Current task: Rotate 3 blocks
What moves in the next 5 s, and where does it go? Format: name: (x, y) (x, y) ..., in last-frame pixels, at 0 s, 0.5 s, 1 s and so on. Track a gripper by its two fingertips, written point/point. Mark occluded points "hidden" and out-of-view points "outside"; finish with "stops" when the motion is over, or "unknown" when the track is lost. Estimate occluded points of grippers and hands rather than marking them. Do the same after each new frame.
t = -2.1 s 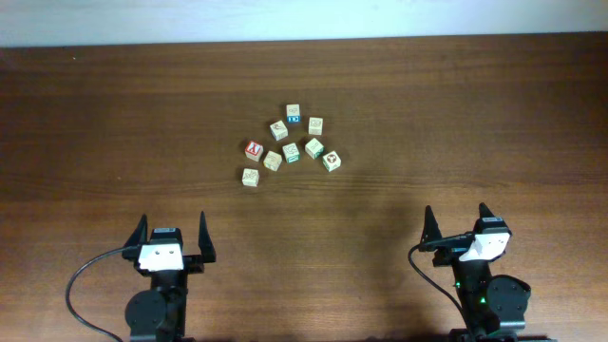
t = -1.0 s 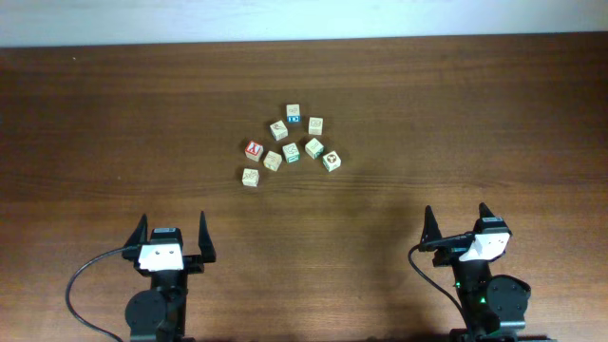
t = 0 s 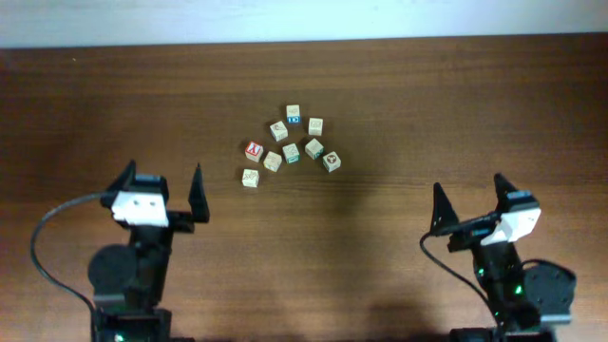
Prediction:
wooden block with ball picture and yellow face: (332, 161) (332, 161) (332, 161) hidden (341, 177) (347, 187) (358, 205) stops
wooden picture block with blue side: (315, 125) (315, 125) (315, 125) (315, 125) (315, 125) (315, 125) (315, 125) (315, 125) (343, 133) (337, 211) (338, 213)
robot's left gripper: (136, 165)/(196, 168) (166, 89)/(217, 98) (178, 100)/(224, 108) stops
robot's right gripper: (438, 191)/(492, 180) (349, 135)/(389, 118) (319, 160)/(343, 151) (325, 166)/(339, 161) (324, 156)/(336, 153) (347, 187)/(357, 187) (323, 123)/(352, 120) (303, 117)/(323, 115) (336, 124)/(345, 123) (327, 207)/(343, 204) (298, 104)/(321, 100)

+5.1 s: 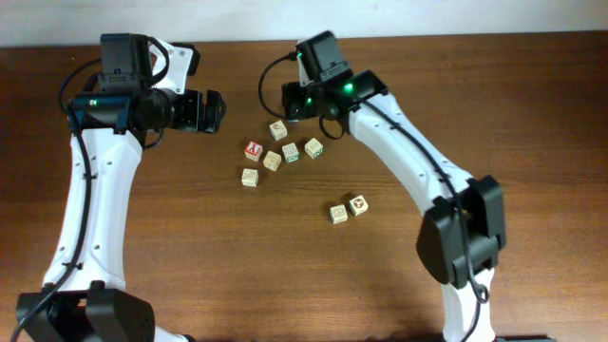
wooden block with ball picture and yellow face: (358, 205) (358, 205) (358, 205) (358, 205) hidden hidden (368, 203) (380, 203) (383, 209) (387, 215) (389, 224)
wooden picture block with blue side: (338, 214) (338, 214) (338, 214) (338, 214) (338, 214) hidden (354, 213) (369, 213) stops
wooden picture block with red side: (278, 130) hidden hidden (313, 220) (313, 217) (318, 216) (340, 211) (356, 204) stops
robot's right gripper: (286, 102)/(309, 98) (266, 134)/(284, 125) (308, 100)/(317, 97) (306, 216)/(314, 215) (302, 210)/(319, 207) (287, 221)/(295, 219) (325, 206)/(333, 206) (373, 174)/(381, 174) (386, 205)/(394, 205) (390, 194)/(395, 194) (388, 212)/(390, 212)

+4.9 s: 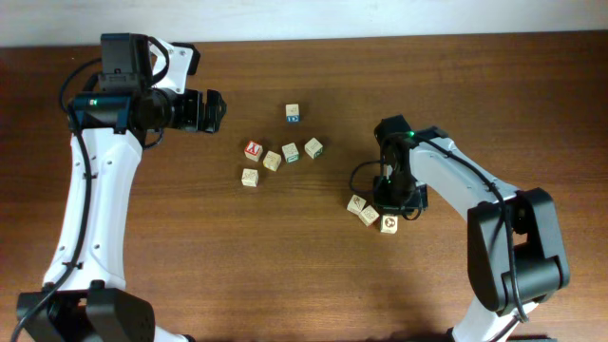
wooden block with ball picture and yellow face: (389, 224) (387, 223) (362, 209) (336, 205) (336, 205) hidden hidden hidden hidden (362, 215) (362, 215)
wooden picture block with blue side: (369, 215) (367, 214) (349, 204) (322, 210) (323, 211) (325, 213) (327, 216) (334, 216) (341, 217) (347, 218) (347, 218)
wooden picture block with red side: (356, 204) (355, 204) (335, 196) (316, 196) (316, 197) hidden hidden hidden hidden (332, 217) (332, 217)
robot's right gripper: (389, 212)/(393, 212) (407, 223)/(413, 224) (370, 209)/(375, 211) (339, 162)/(344, 163) (292, 202)/(297, 201) (280, 224)/(281, 223) (302, 220)/(302, 220) (326, 205)/(329, 205) (346, 189)/(348, 188) (361, 198)/(363, 197) (368, 186)/(369, 186)

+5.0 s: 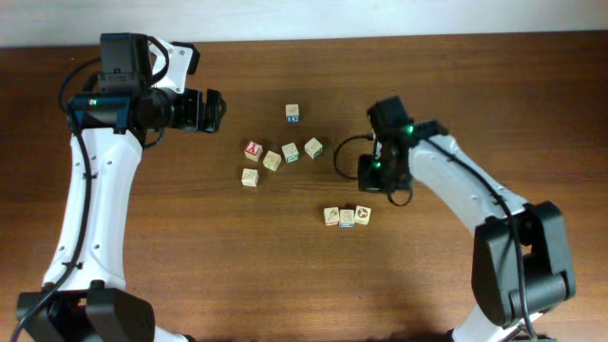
wooden block with ball picture and yellow face: (362, 215) (361, 219) (361, 219) (361, 219) (362, 218) (368, 218) (369, 218) (369, 218) (367, 219) (336, 216) (336, 216)
wooden picture block with blue side: (347, 218) (347, 218) (347, 218) (347, 218) (348, 218) (353, 218) (354, 218) (354, 218) (352, 219) (322, 216) (322, 216)
wooden picture block with red side: (332, 217) (332, 217) (332, 217) (332, 218) (333, 219) (339, 219) (340, 219) (340, 219) (338, 219) (308, 215) (308, 215)
robot's left gripper: (178, 100)/(225, 107) (178, 100)/(225, 107) (178, 100)/(225, 107) (178, 100)/(225, 107) (178, 100)/(225, 107) (178, 100)/(225, 107) (179, 100)/(225, 107) (285, 168)/(285, 168) (281, 183)/(281, 183) (285, 193)/(285, 193) (300, 207)/(300, 207)
robot's right gripper: (368, 186)/(369, 186) (357, 206)/(357, 206) (333, 179)/(333, 179) (330, 204)/(330, 204) (304, 207)/(306, 207) (326, 218)/(328, 218) (409, 175)/(409, 175) (391, 216)/(391, 216) (374, 223)/(374, 223) (345, 215)/(345, 215) (346, 216)/(346, 216)

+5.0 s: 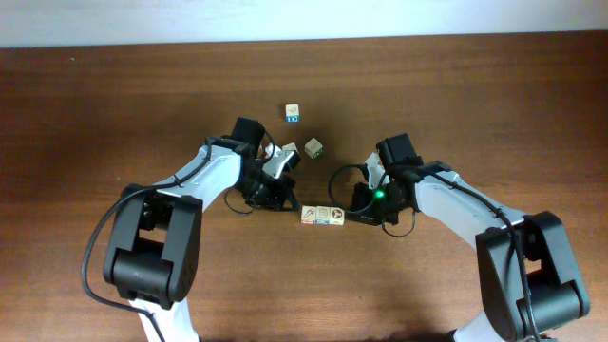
wooden block with ball picture and yellow face: (336, 216) (338, 216) (338, 216) (338, 216) (336, 215) (333, 214) (326, 211) (312, 206) (302, 208) (304, 214) (306, 216)
wooden picture block with blue side: (322, 216) (324, 216) (324, 216) (324, 216) (322, 215) (319, 214) (314, 212) (306, 211) (305, 218) stops
robot's left gripper: (300, 207)/(300, 207) (299, 209)/(299, 209) (302, 209)/(302, 209) (302, 210)/(302, 210) (302, 210)/(302, 210) (302, 211)/(302, 211) (297, 211)/(297, 211) (291, 209)/(291, 209) (303, 213)/(303, 213) (303, 213)/(303, 213) (265, 159)/(265, 159)
robot's right gripper: (346, 216)/(346, 216) (346, 216)/(346, 216) (346, 215)/(346, 215) (350, 214)/(350, 214) (345, 216)/(345, 216) (344, 212)/(344, 212) (335, 212)/(335, 212) (322, 203)/(322, 203) (302, 202)/(302, 202) (307, 209)/(307, 209) (309, 211)/(309, 211)

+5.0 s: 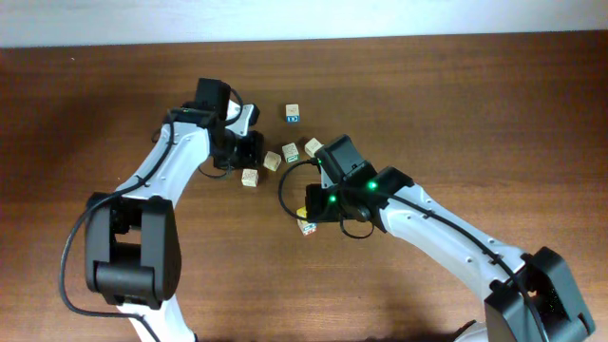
robot's left gripper: (265, 159)/(265, 159) (222, 97)/(222, 97) (111, 98)/(167, 87) (111, 98)/(167, 88) (111, 98)/(167, 87) (110, 105)/(166, 94) (144, 202)/(199, 207) (151, 212)/(205, 217) stops
robot's right gripper: (309, 211)/(309, 211) (312, 180)/(325, 176) (490, 212)/(549, 203) (472, 216)/(536, 214) (416, 215)/(465, 205) stops

